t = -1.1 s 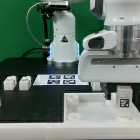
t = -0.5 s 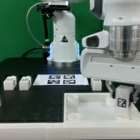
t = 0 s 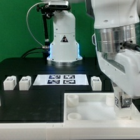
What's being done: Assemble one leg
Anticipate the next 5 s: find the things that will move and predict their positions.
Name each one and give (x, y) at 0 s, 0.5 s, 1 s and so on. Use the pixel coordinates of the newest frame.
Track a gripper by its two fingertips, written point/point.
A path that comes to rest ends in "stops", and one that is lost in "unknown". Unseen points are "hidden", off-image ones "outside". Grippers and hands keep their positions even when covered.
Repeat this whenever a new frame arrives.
gripper: (120, 97)/(125, 103) (117, 96)/(129, 106) (111, 99)/(138, 103) (108, 102)/(136, 101) (117, 100)/(128, 103) (122, 99)/(125, 104) (123, 98)/(126, 107) (115, 98)/(136, 106) (113, 99)/outside (120, 100)/(131, 103) (123, 99)/(125, 105)

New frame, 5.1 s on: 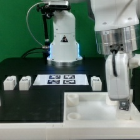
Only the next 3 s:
white square tabletop: (100, 109) (100, 109) (100, 109) (100, 109) (100, 109) (100, 107) (98, 105)
gripper: (125, 99)/(125, 105) (122, 97)/(130, 107) (114, 98)/(137, 105) (115, 101)/(139, 103) (117, 101)/(129, 104) (122, 98)/(124, 104) (122, 98)/(119, 104)

